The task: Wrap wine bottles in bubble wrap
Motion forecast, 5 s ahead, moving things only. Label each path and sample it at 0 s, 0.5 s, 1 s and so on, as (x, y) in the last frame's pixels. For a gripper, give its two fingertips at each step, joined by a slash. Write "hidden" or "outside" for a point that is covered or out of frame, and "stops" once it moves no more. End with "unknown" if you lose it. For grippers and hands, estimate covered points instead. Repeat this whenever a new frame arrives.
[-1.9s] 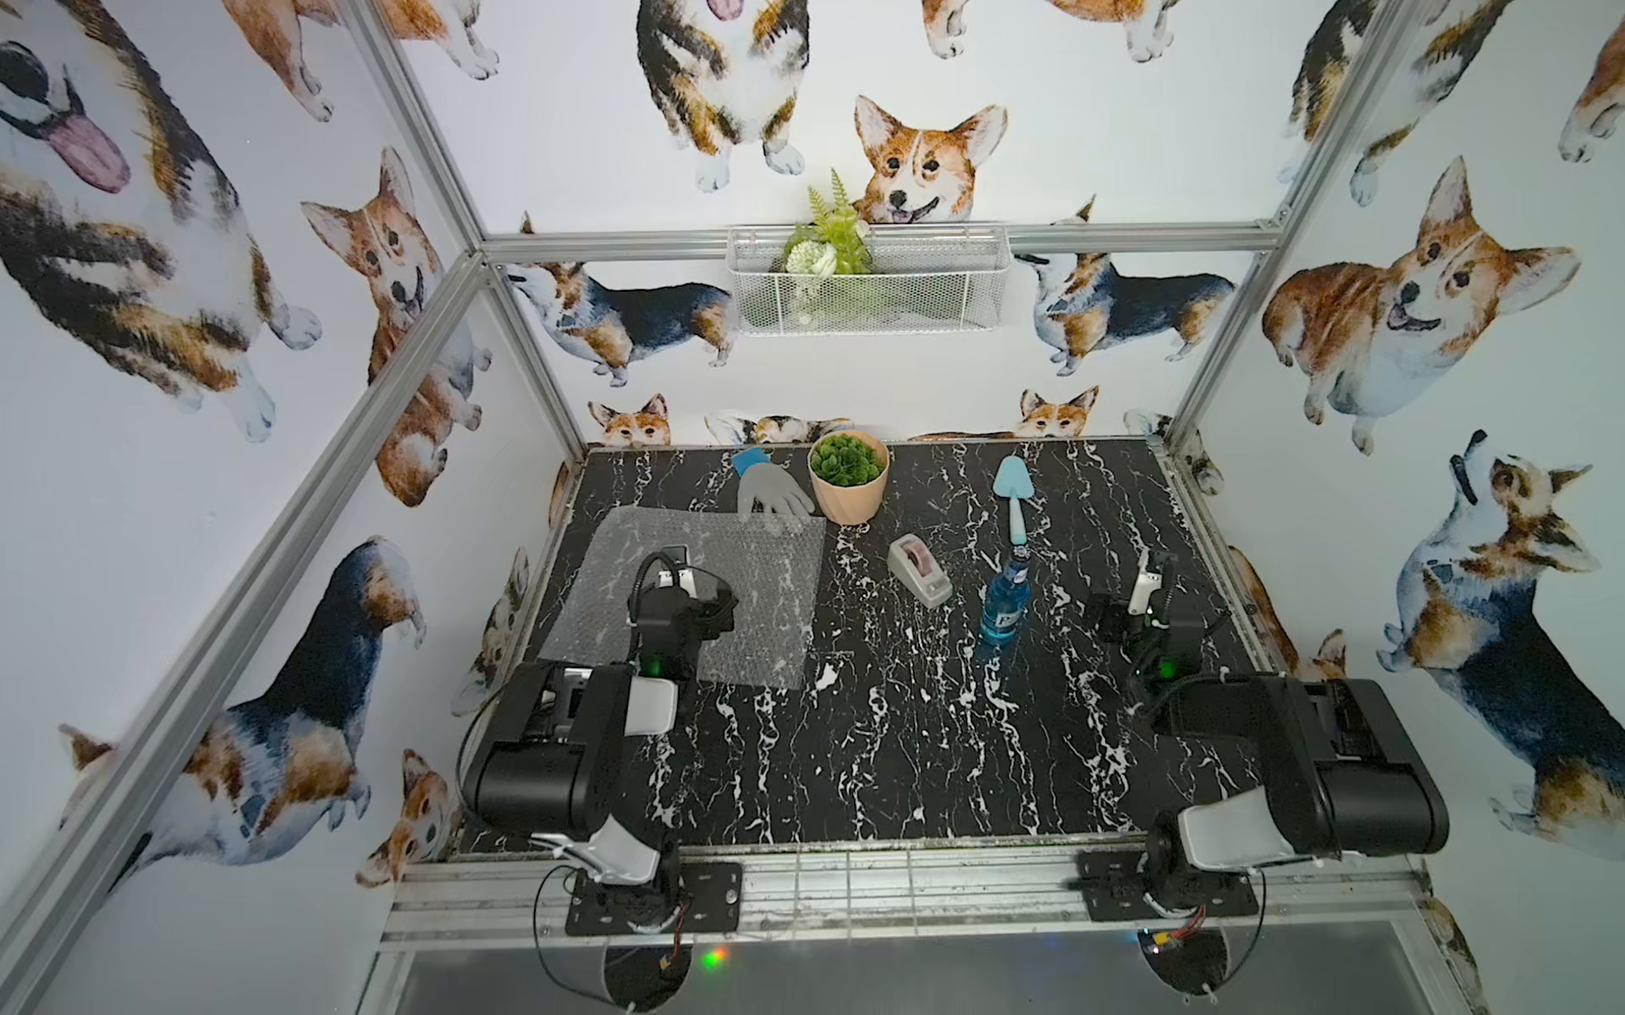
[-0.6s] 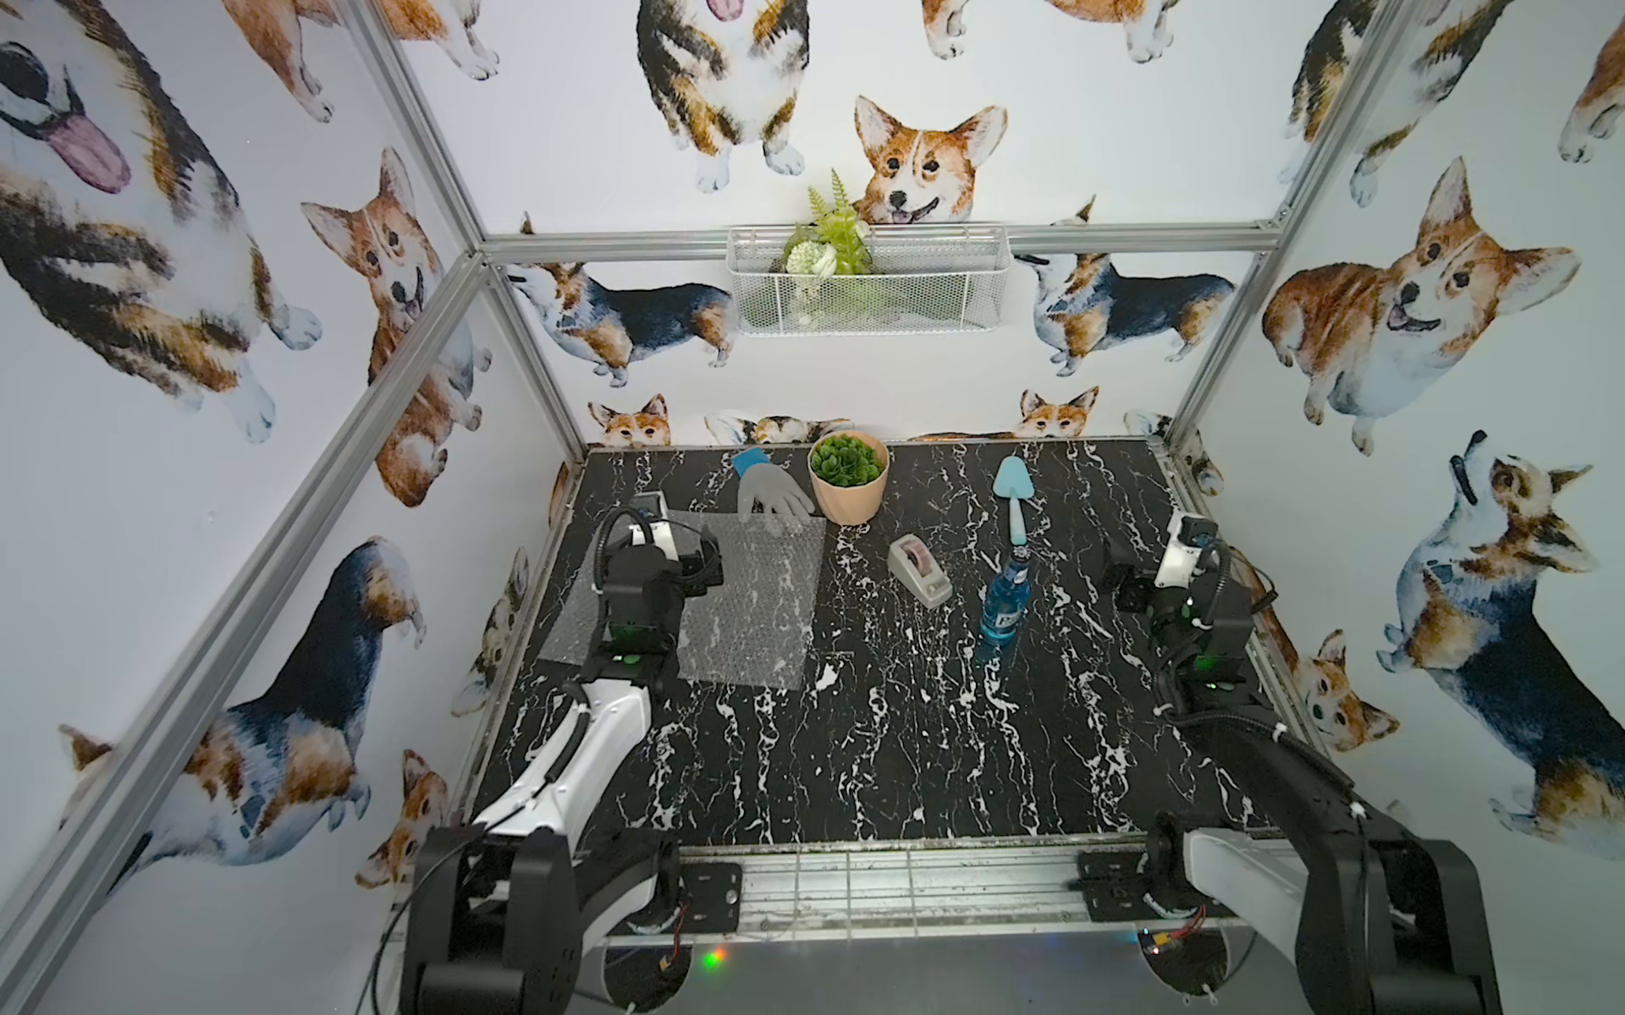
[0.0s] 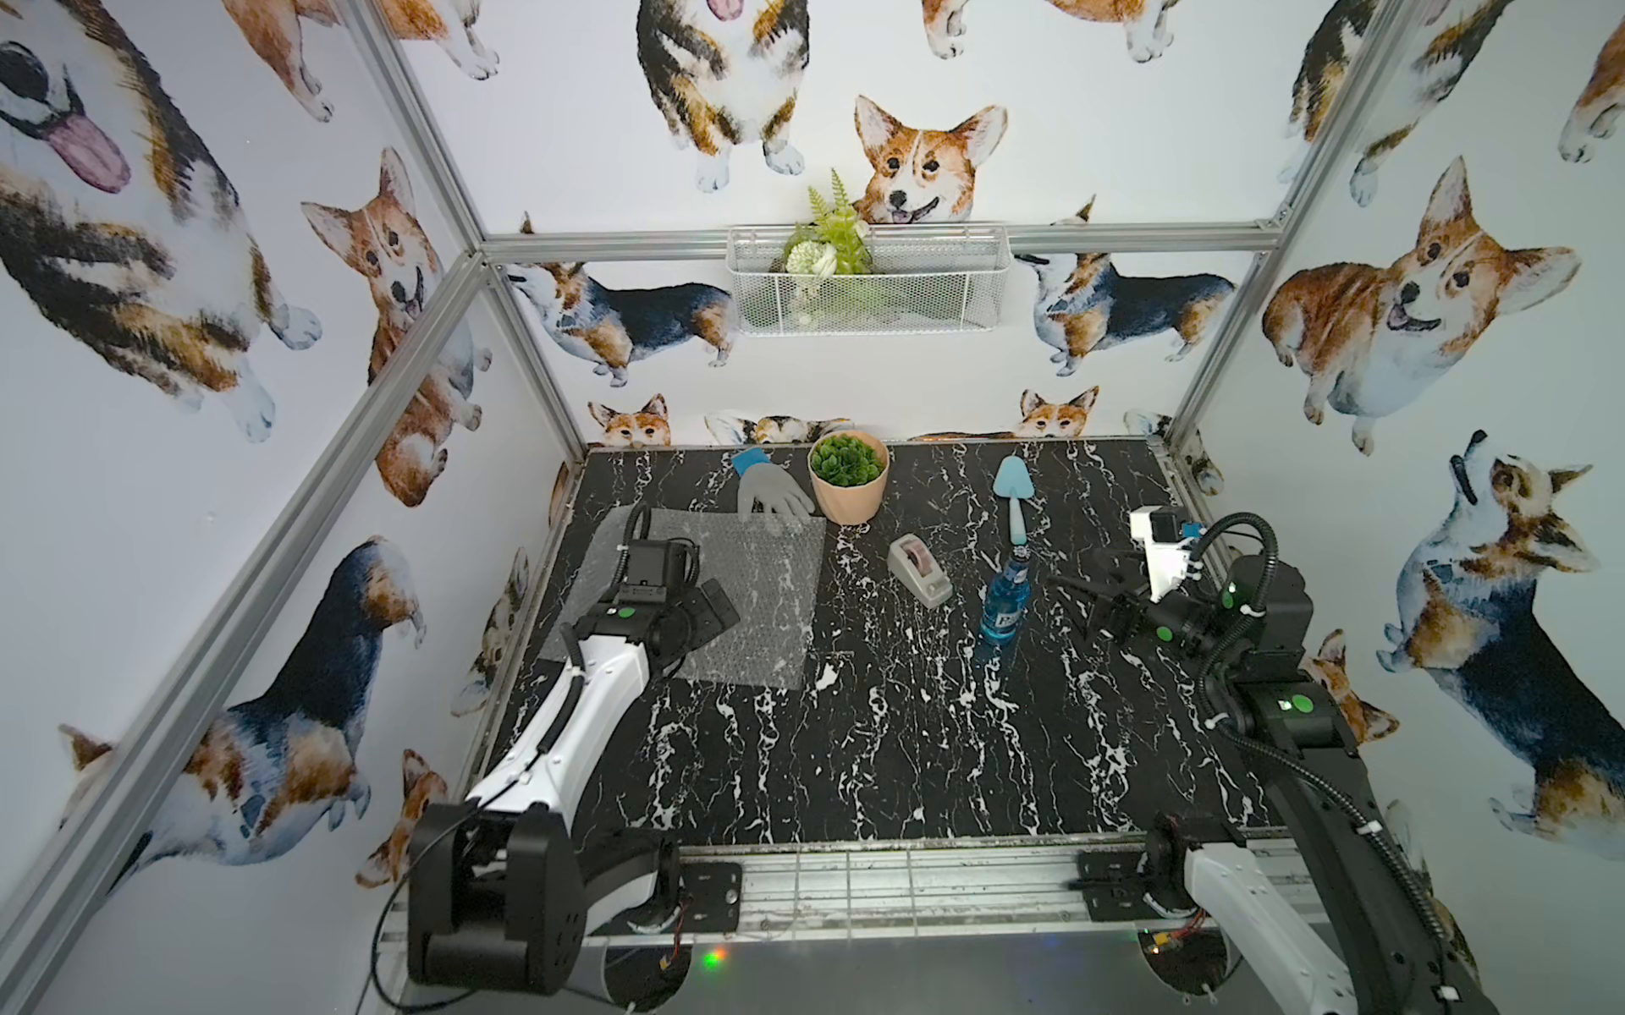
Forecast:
bubble wrap sheet: (691, 594) (691, 594) (692, 594) (712, 600) (779, 630) (817, 643) (821, 659) stops
blue glass bottle: (1006, 601) (1006, 601) (1006, 601) (1006, 601) (1006, 601) (1006, 601) (1006, 601) (1006, 601) (1003, 605) (978, 614) (948, 624)
robot's left gripper: (668, 645)/(724, 607) (689, 656)/(733, 616) (694, 663)/(723, 637) (716, 640)/(717, 640) (771, 639)/(772, 639) (758, 654)/(760, 655) (744, 640)/(770, 646) (750, 619)/(807, 618) (768, 625)/(822, 614) (746, 638)/(801, 622) (719, 638)/(773, 618)
robot's right gripper: (1050, 577)/(1096, 553) (1036, 600)/(1070, 562) (1032, 600)/(1066, 564) (1033, 598)/(1067, 563) (1030, 590)/(1066, 555) (1028, 593)/(1064, 558) (1042, 601)/(1093, 578) (1002, 600)/(1047, 585) (986, 596)/(1025, 584) (989, 589)/(1015, 579) (957, 602)/(979, 579)

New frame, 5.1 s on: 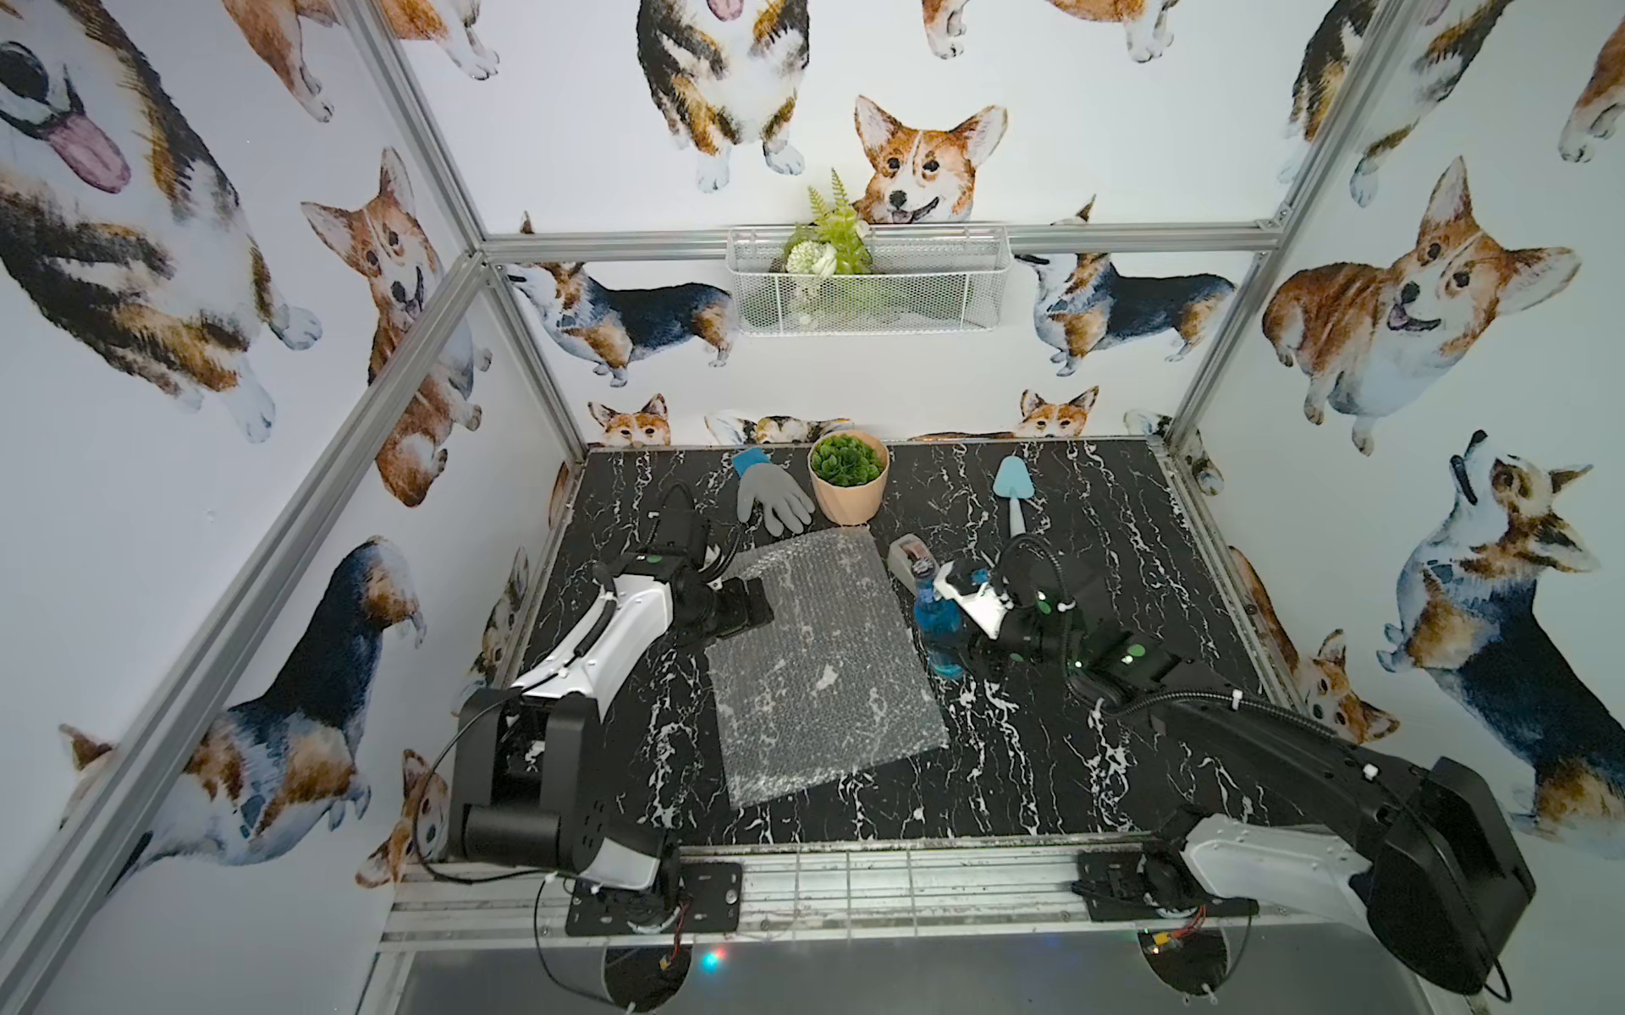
blue glass bottle: (939, 627) (879, 696) (852, 707) (836, 712) (830, 700) (827, 670) stops
robot's right gripper: (927, 633)/(944, 603) (883, 709)/(876, 669) (858, 716)/(845, 680) (843, 729)/(831, 694) (835, 716)/(827, 680) (829, 690)/(823, 656) (833, 705)/(823, 654) (873, 726)/(864, 662) (880, 783)/(867, 731) (864, 759)/(860, 742) (850, 707)/(850, 703)

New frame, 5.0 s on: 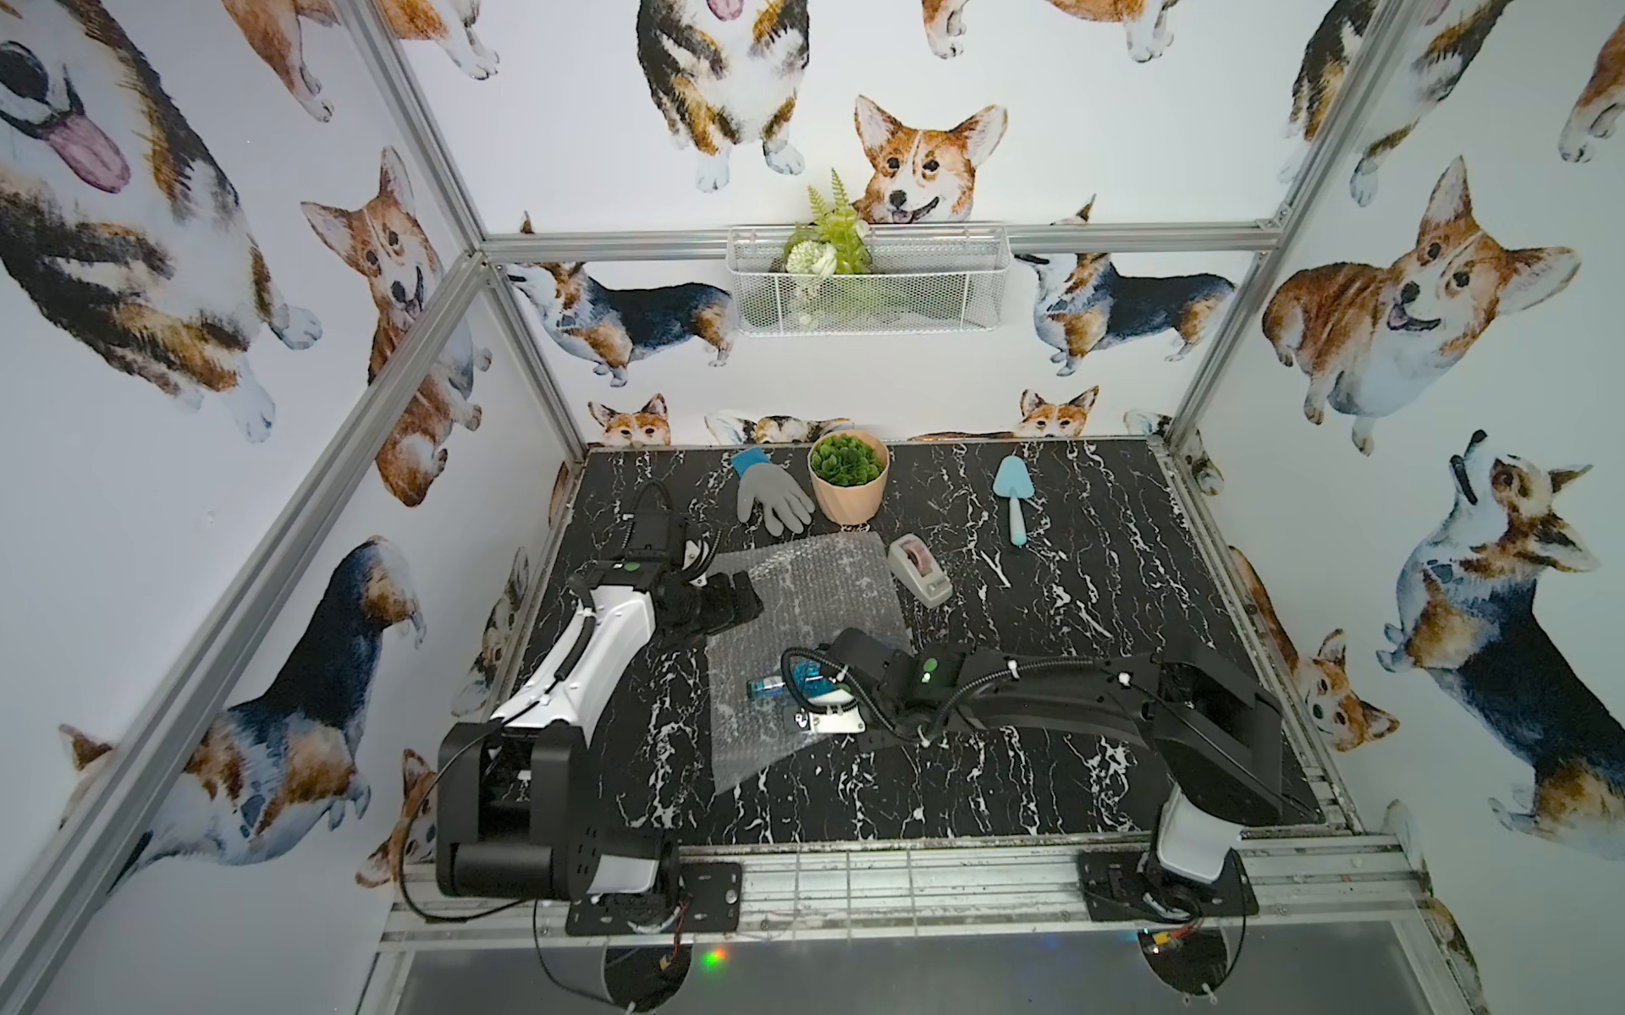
robot's left gripper: (708, 629)/(761, 607) (702, 620)/(757, 600) (694, 630)/(751, 612) (731, 665)/(778, 643) (743, 677)/(790, 669) (770, 658)/(801, 690) (784, 647)/(808, 687) (798, 651)/(816, 685) stops
robot's right gripper: (851, 712)/(851, 708) (844, 657)/(844, 653) (843, 644)/(843, 638) (839, 648)/(839, 637) (839, 647)/(839, 637) (839, 647)/(839, 637) (846, 652)/(846, 642) (857, 662)/(858, 649) (868, 657)/(871, 640) (894, 619)/(899, 599) (884, 671)/(887, 619)

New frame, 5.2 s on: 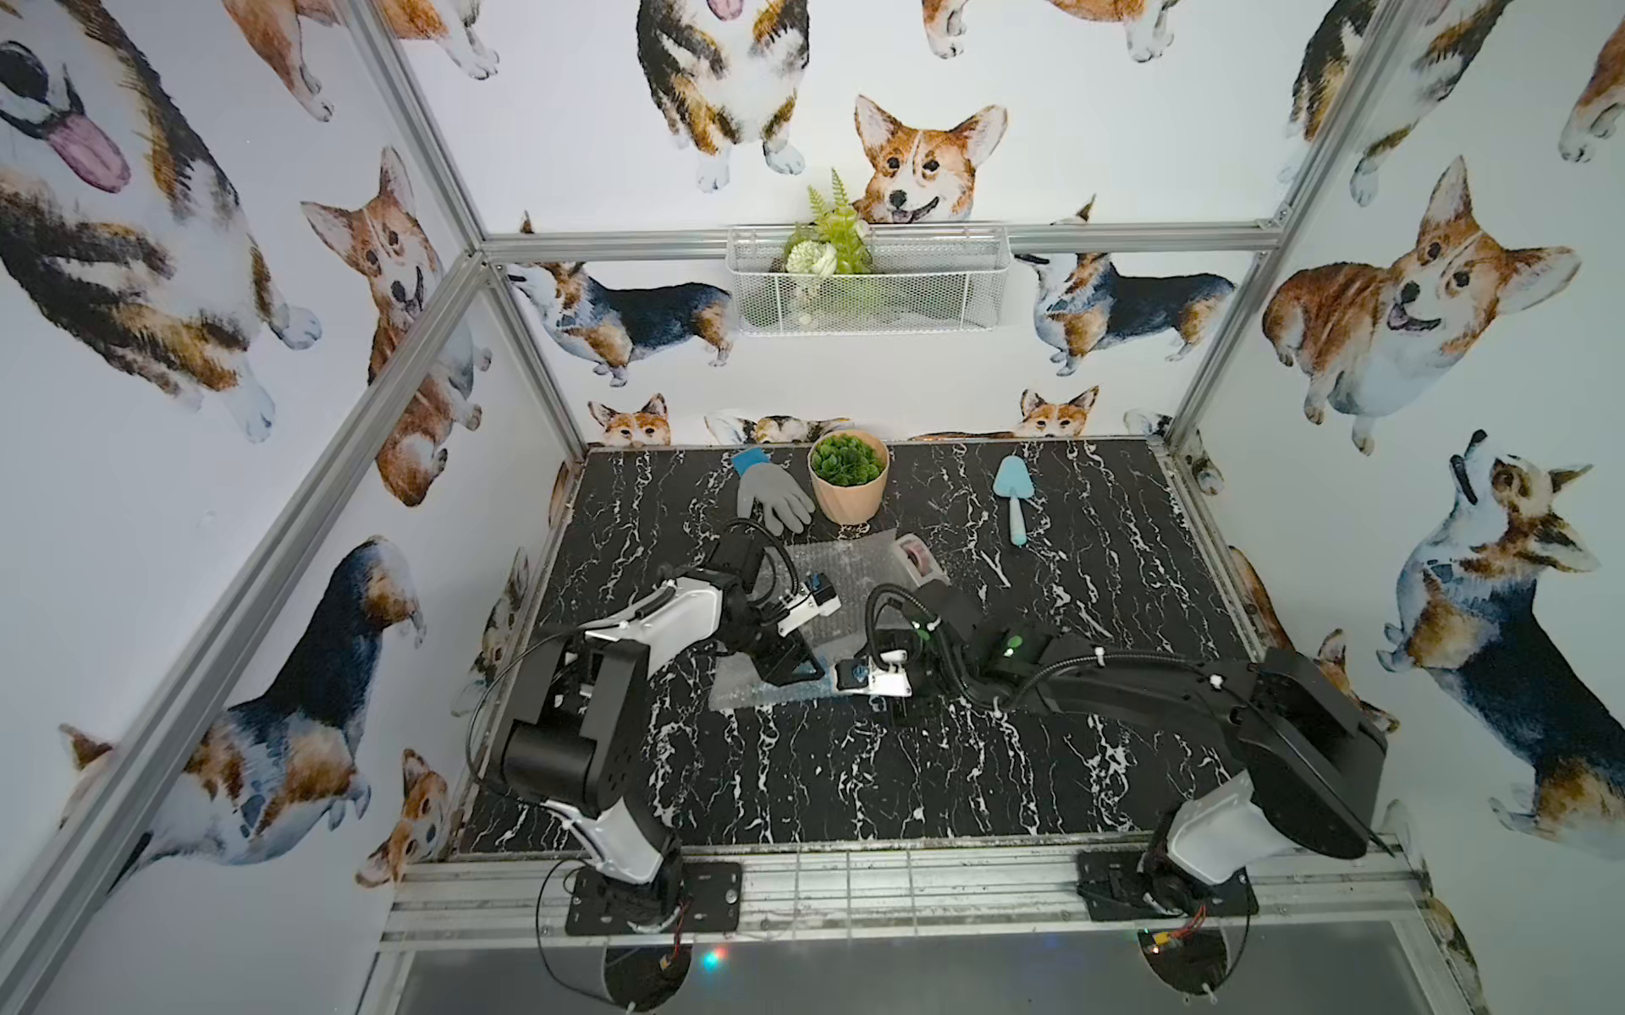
robot's left gripper: (808, 654)/(820, 675) (806, 655)/(819, 675) (798, 630)/(816, 655) (756, 582)/(788, 609) (772, 614)/(798, 647) (803, 641)/(816, 684) (815, 628)/(817, 683) (826, 640)/(823, 685) (828, 641)/(826, 673) stops
robot's right gripper: (866, 711)/(860, 655) (854, 699)/(844, 647) (859, 688)/(850, 646) (859, 686)/(856, 651) (862, 673)/(867, 647) (854, 670)/(860, 652) (852, 671)/(857, 656) (852, 672)/(856, 659) (863, 664)/(870, 641) (920, 663)/(933, 614) (858, 705)/(851, 647)

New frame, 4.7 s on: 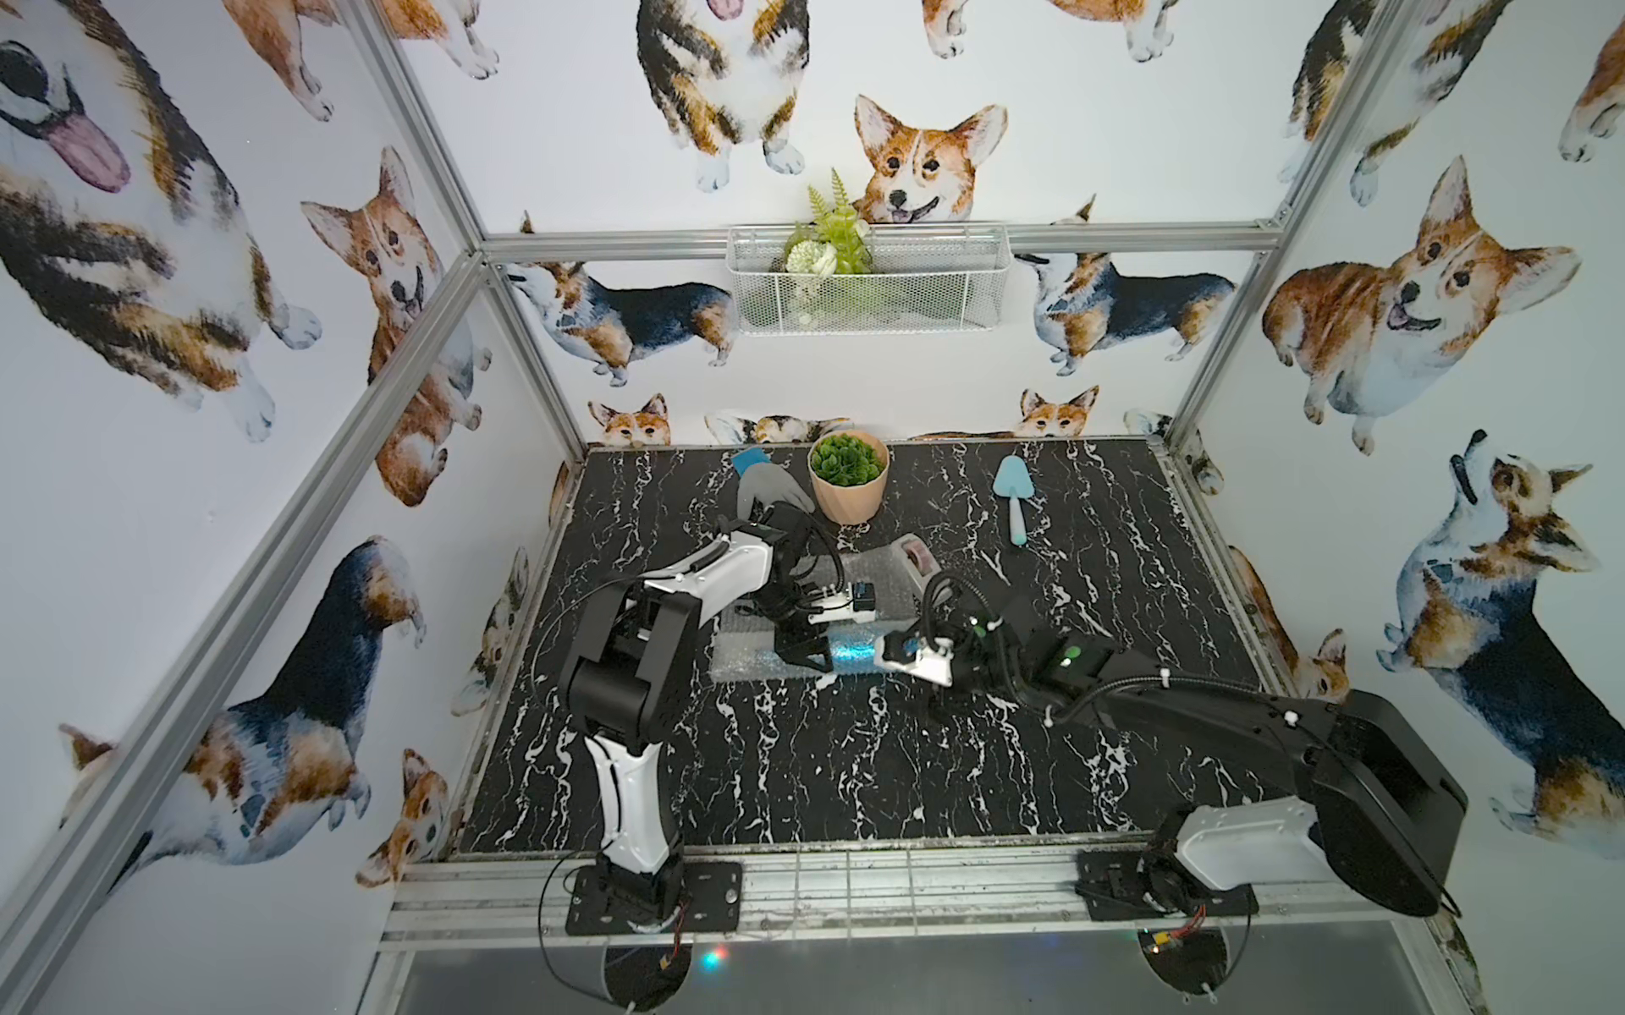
bubble wrap sheet: (815, 624) (813, 627) (812, 632) (824, 639) (830, 652) (823, 662) (823, 662) (823, 659) (823, 657) (818, 660) (807, 667)
robot's left gripper: (829, 641)/(830, 668) (831, 645)/(833, 670) (830, 645)/(833, 675) (789, 600)/(802, 653) (758, 661)/(778, 724) (813, 666)/(807, 732) (821, 670)/(817, 707) (820, 657)/(819, 691) stops
robot's right gripper: (891, 704)/(896, 644) (848, 690)/(838, 635) (851, 674)/(841, 631) (856, 678)/(851, 643) (853, 695)/(855, 669) (844, 702)/(846, 683) (843, 704)/(845, 681) (904, 653)/(914, 619) (898, 709)/(902, 650) (867, 697)/(861, 643) (860, 690)/(854, 653)

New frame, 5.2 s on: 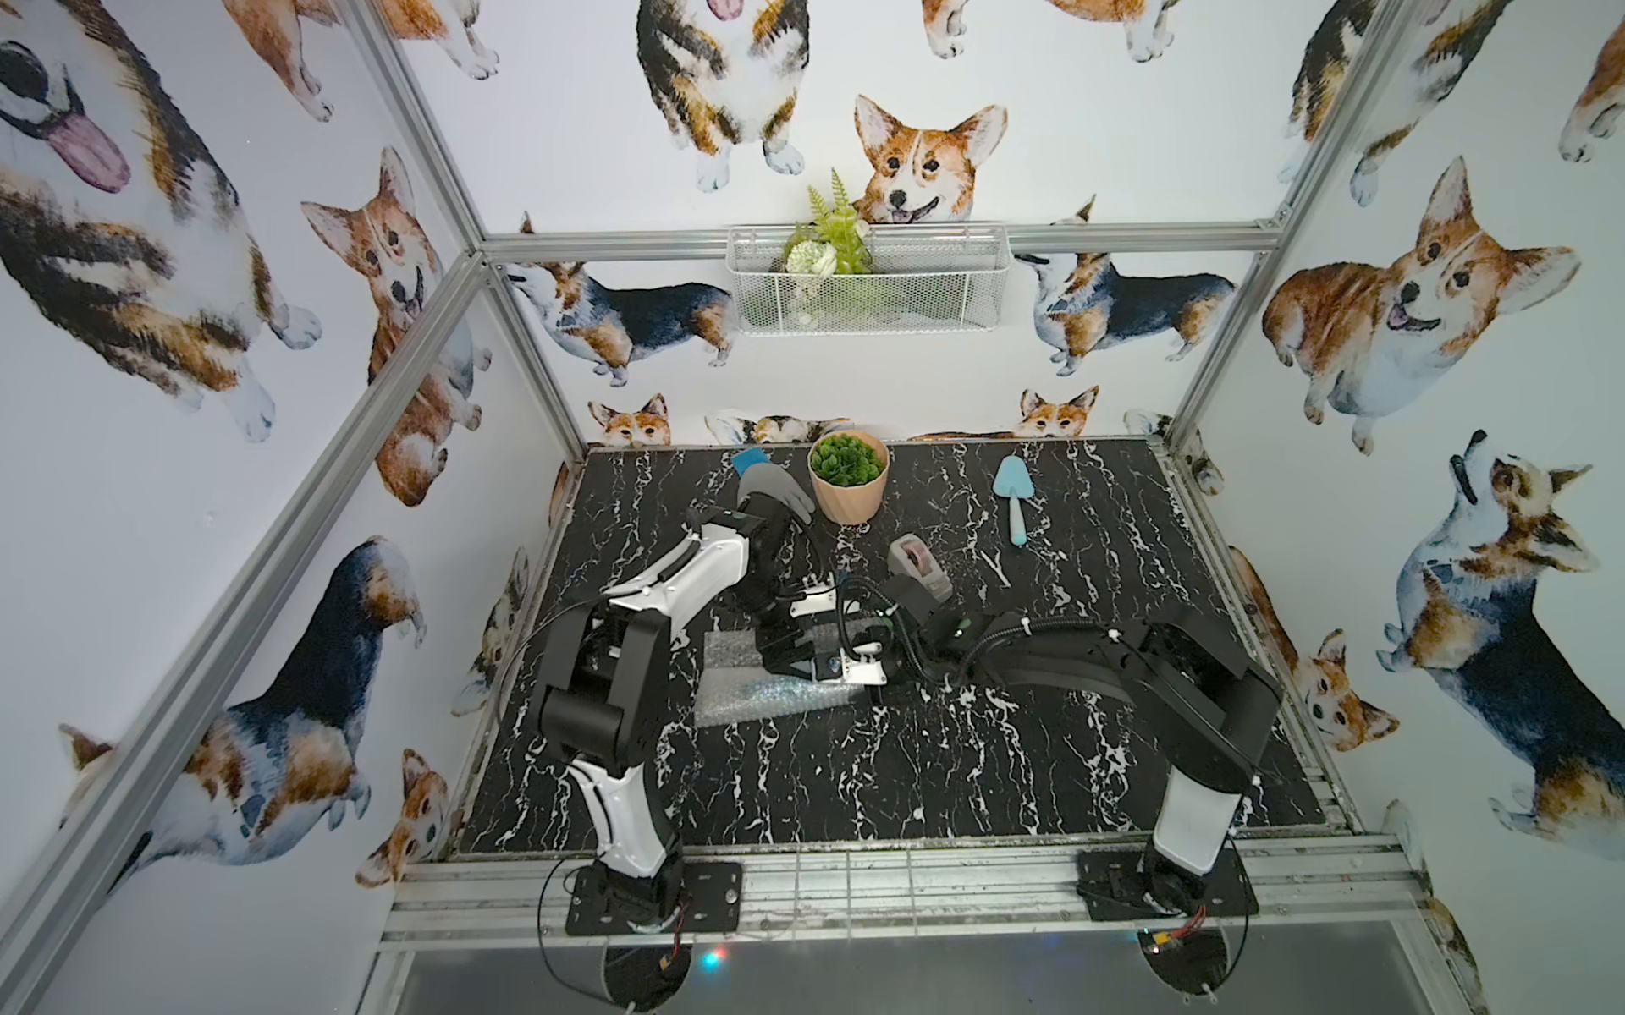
robot's left gripper: (810, 632)/(815, 678) (770, 606)/(787, 660) (765, 598)/(786, 651) (767, 573)/(798, 622) (819, 535)/(867, 546) (867, 558)/(898, 543) (888, 557)/(903, 547) (893, 551)/(903, 544) stops
robot's right gripper: (853, 695)/(849, 658) (834, 693)/(839, 653) (838, 693)/(847, 645) (865, 644)/(882, 601) (947, 558)/(974, 552) (946, 543)/(969, 547) (937, 549)/(955, 554) (930, 557)/(945, 563) (922, 562)/(935, 570) stops

